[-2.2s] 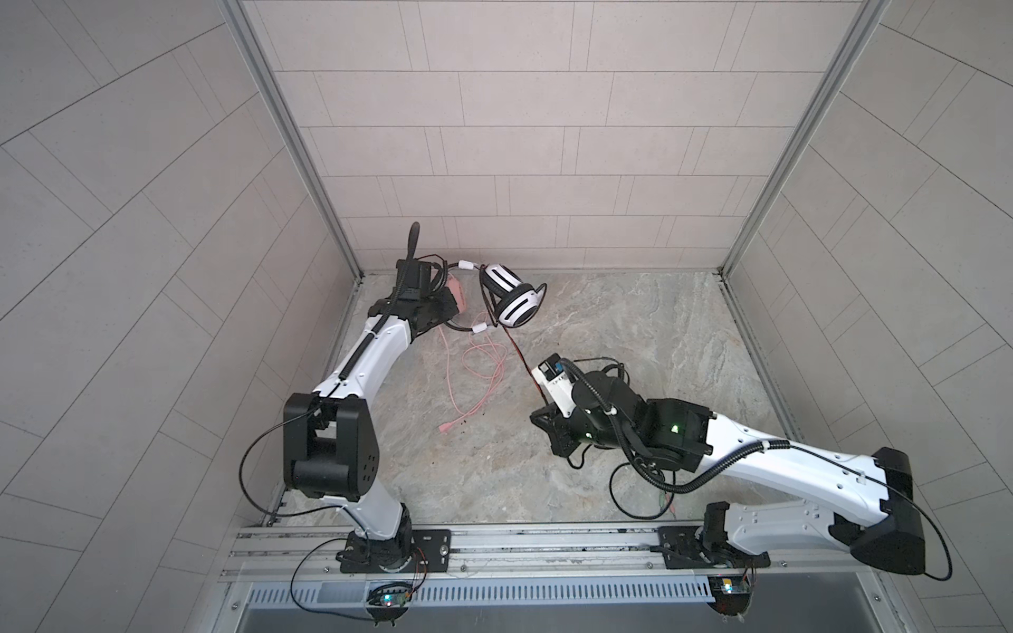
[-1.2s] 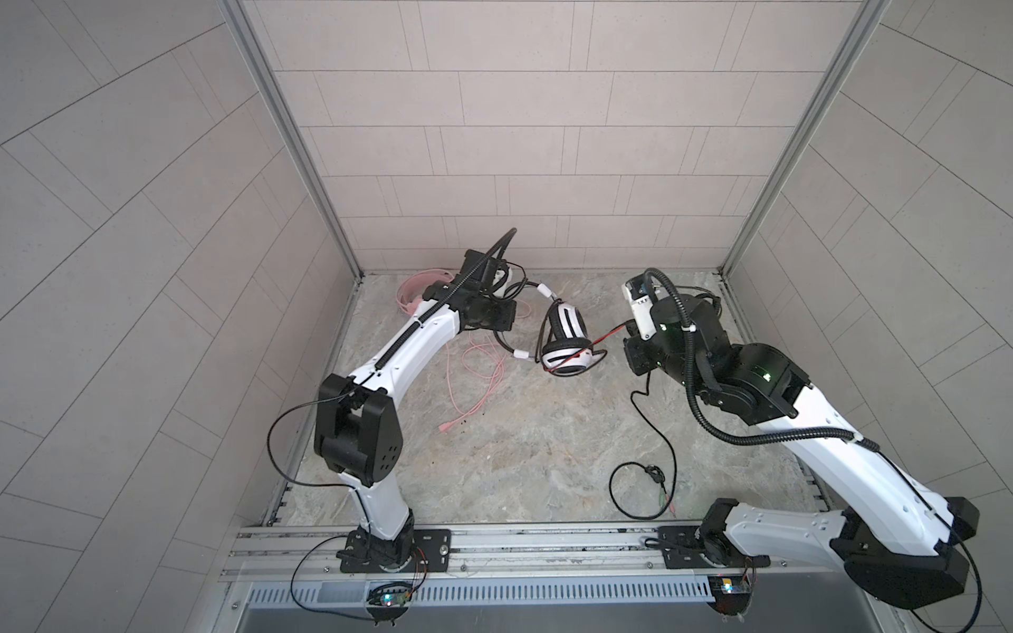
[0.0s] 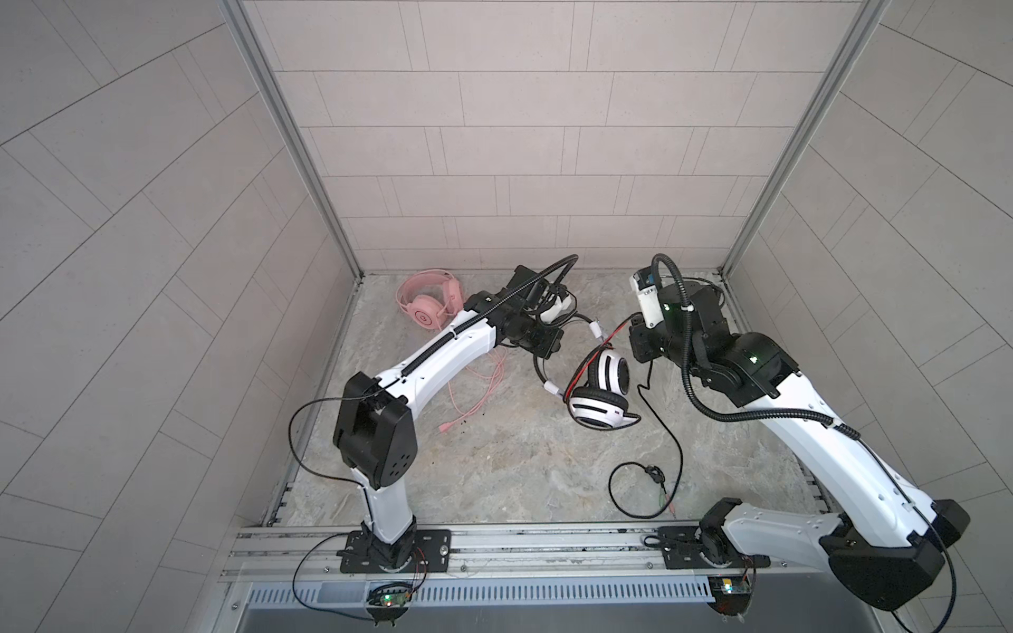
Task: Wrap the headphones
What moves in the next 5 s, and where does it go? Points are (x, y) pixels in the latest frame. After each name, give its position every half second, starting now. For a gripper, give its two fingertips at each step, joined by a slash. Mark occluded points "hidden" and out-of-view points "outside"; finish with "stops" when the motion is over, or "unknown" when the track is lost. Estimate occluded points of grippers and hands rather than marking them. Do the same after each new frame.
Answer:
black and white headphones: (587, 377) (592, 380) (592, 386) (592, 379) (584, 359) (572, 337) (554, 309) (515, 293) (489, 292) (482, 300) (496, 302)
left gripper: (551, 342)/(543, 335) (557, 346)/(549, 339) (560, 347)/(552, 341) (564, 340)/(557, 334) (559, 325)/(553, 320) (547, 309)/(542, 305) (522, 293)/(518, 288) (480, 302)/(474, 301) (453, 313)/(447, 314) (446, 319)/(439, 321) (456, 318)/(449, 319)
right gripper: (643, 337)/(646, 342) (633, 338)/(636, 343) (621, 345)/(625, 350) (616, 350)/(619, 357) (605, 368)/(609, 374) (588, 384)/(591, 390) (557, 396)/(560, 400) (553, 417)/(556, 422) (551, 432)/(555, 438) (564, 429)/(569, 436) (583, 415)/(588, 421)

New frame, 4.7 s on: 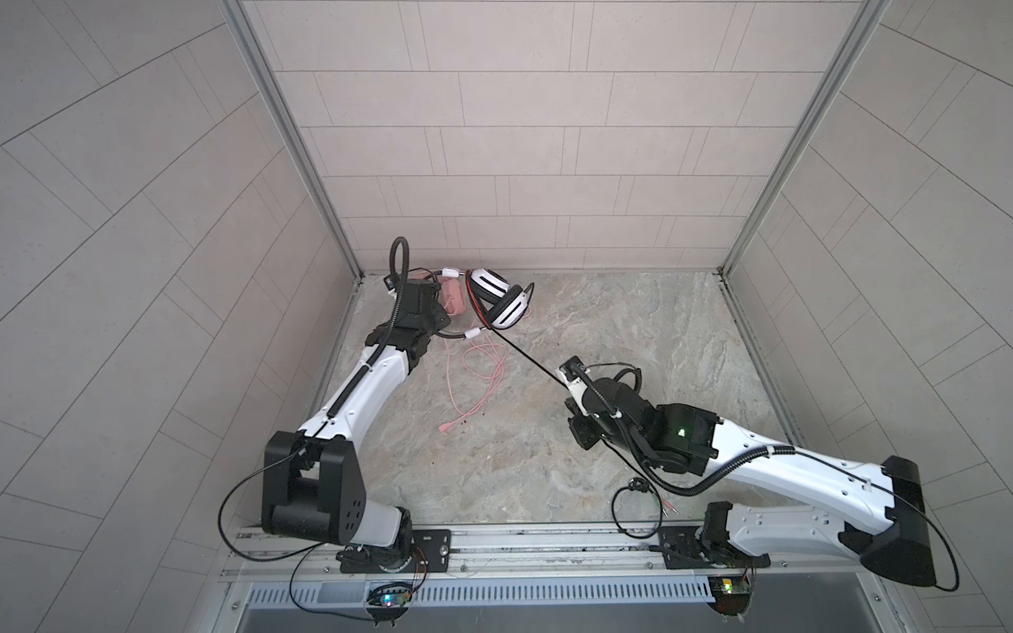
black and white headphones: (483, 302) (508, 302) (527, 320) (541, 337) (566, 362) (576, 372) (579, 372) (578, 375) (578, 348) (570, 322) (547, 299)
left gripper: (446, 320)/(438, 321) (465, 317)/(458, 317) (484, 321)/(476, 320) (502, 330)/(494, 327) (529, 345)/(521, 340) (540, 350)/(532, 345) (540, 350)/(532, 345) (540, 347)/(532, 342) (543, 326)/(537, 322) (538, 309)/(533, 304) (518, 299)/(512, 295)
right gripper: (576, 423)/(581, 429) (589, 408)/(594, 415) (602, 402)/(606, 408) (612, 398)/(617, 404) (625, 361)/(629, 366) (628, 334)/(631, 339) (617, 334)/(620, 339) (613, 351)/(616, 356) (604, 361)/(607, 366) (586, 377)/(589, 382) (577, 392)/(581, 397)

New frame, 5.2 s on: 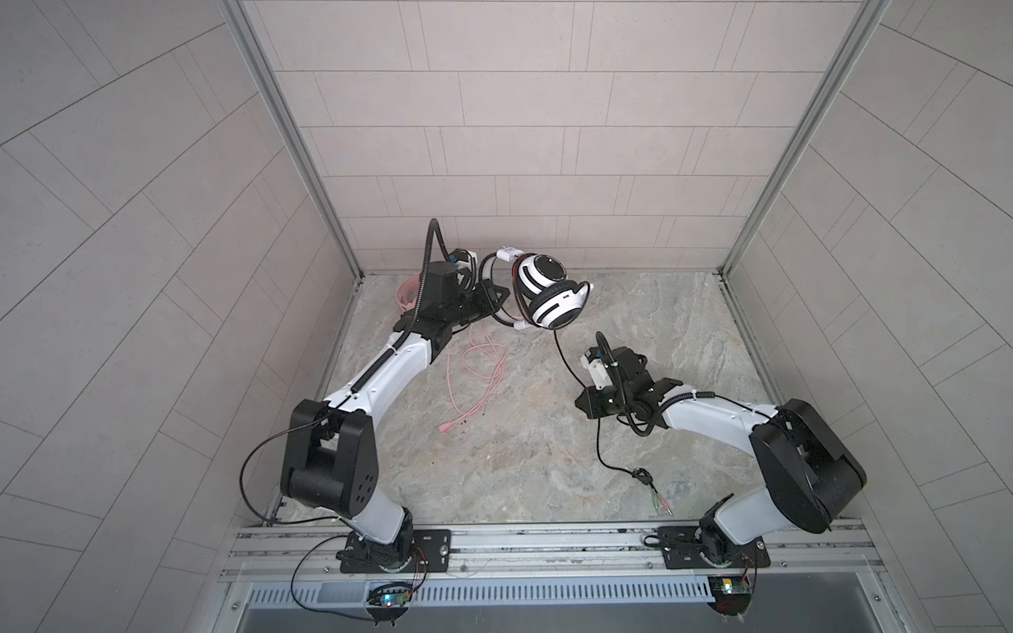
black and white headphones: (537, 291) (522, 289) (508, 293) (509, 299) (531, 313) (556, 331) (576, 351) (588, 364) (585, 373) (585, 376) (586, 366)
left gripper: (508, 294)/(502, 291) (491, 299)/(485, 298) (476, 308)/(469, 309) (472, 312)/(465, 314) (488, 316)/(481, 314) (513, 322)/(505, 318) (536, 331)/(528, 325) (549, 337)/(541, 331) (552, 342)/(544, 335) (559, 341)/(552, 334) (559, 334)/(552, 329)
right gripper: (576, 400)/(579, 405) (572, 408)/(575, 413) (559, 420)/(563, 426) (568, 405)/(572, 411) (595, 379)/(600, 386) (621, 360)/(625, 365) (636, 343)/(639, 348) (633, 335)/(636, 340) (618, 338)/(621, 342) (608, 346)/(611, 351) (601, 360)/(605, 365)

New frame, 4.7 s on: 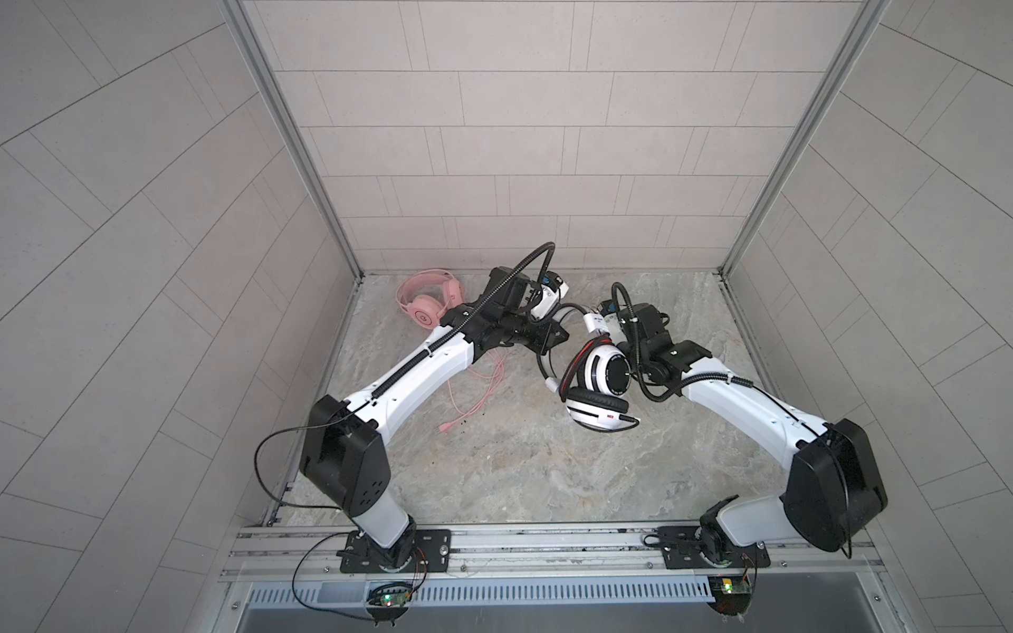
black and white headphones: (587, 375) (586, 359) (571, 337) (548, 312) (537, 309) (534, 313) (536, 316) (548, 325) (566, 341) (582, 354) (588, 366)
left gripper: (564, 339)/(557, 332) (556, 331)/(549, 326) (538, 316)/(532, 312) (506, 313)/(500, 310) (494, 321)/(486, 320) (492, 324)/(484, 323) (494, 326)/(486, 324) (508, 329)/(500, 327) (530, 335)/(522, 332) (550, 342)/(542, 336) (556, 346)/(548, 340)
right gripper: (606, 350)/(609, 354) (598, 367)/(602, 372) (582, 381)/(586, 386) (576, 389)/(579, 394) (570, 396)/(575, 400) (572, 395)/(577, 399) (574, 394)/(578, 399) (582, 391)/(587, 396) (598, 382)/(602, 386) (595, 370)/(600, 374) (599, 366)/(603, 372)

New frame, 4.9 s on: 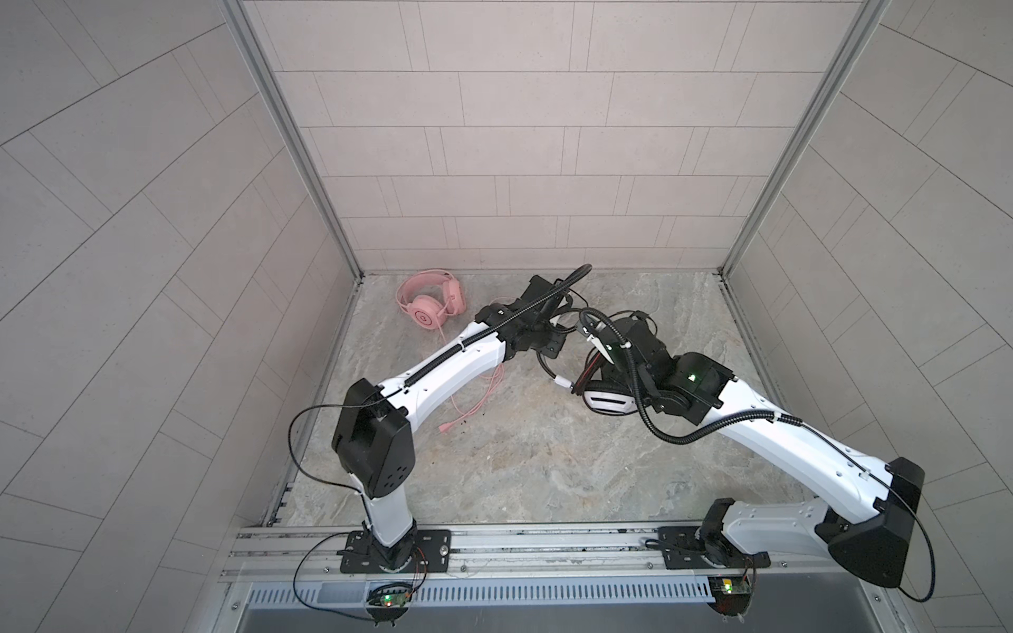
black and white headphones: (589, 366) (583, 366) (578, 366) (576, 365) (588, 346) (604, 320) stops
left gripper: (557, 347)/(549, 340) (549, 345)/(541, 338) (541, 343)/(533, 337) (538, 344)/(530, 338) (549, 335)/(541, 332) (565, 320)/(557, 319) (567, 322)/(555, 323) (556, 310)/(536, 311) (455, 290)/(434, 302) (426, 286)/(407, 301) (433, 290)/(419, 303)
right gripper: (595, 367)/(600, 372) (612, 360)/(618, 370) (629, 354)/(635, 368) (640, 362)/(645, 379) (641, 384)/(645, 401) (642, 391)/(647, 408) (644, 394)/(648, 411) (638, 402)/(644, 419) stops

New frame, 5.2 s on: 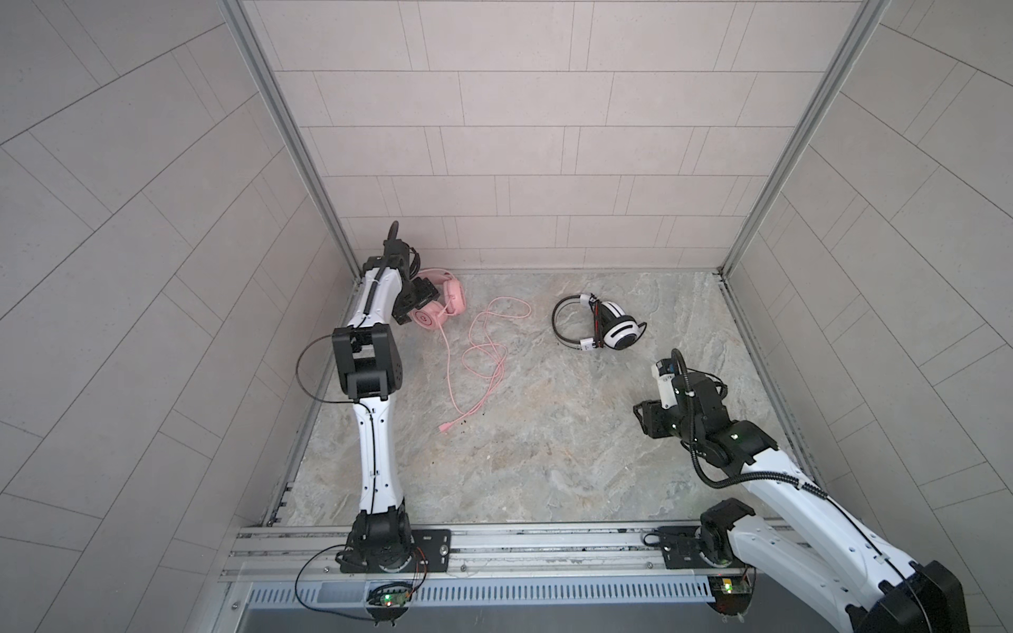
pink headphones: (432, 301) (438, 324) (464, 350) (490, 375) (516, 400) (524, 399) (524, 399) (525, 400) (531, 404) stops
left gripper: (437, 291)/(426, 304) (434, 331)/(424, 342) (460, 356)/(452, 369) (485, 381)/(479, 396) (511, 407)/(506, 423) (491, 410)/(487, 429) (482, 412)/(476, 430) (493, 396)/(487, 415) (482, 389)/(480, 409) (492, 379)/(489, 396) (508, 369)/(503, 381)
right gripper: (633, 408)/(639, 426) (630, 410)/(638, 427) (596, 396)/(603, 411) (561, 381)/(567, 396) (527, 367)/(532, 380) (533, 372)/(539, 385) (543, 362)/(549, 375) (542, 377)/(548, 387) (545, 365)/(550, 373) stops

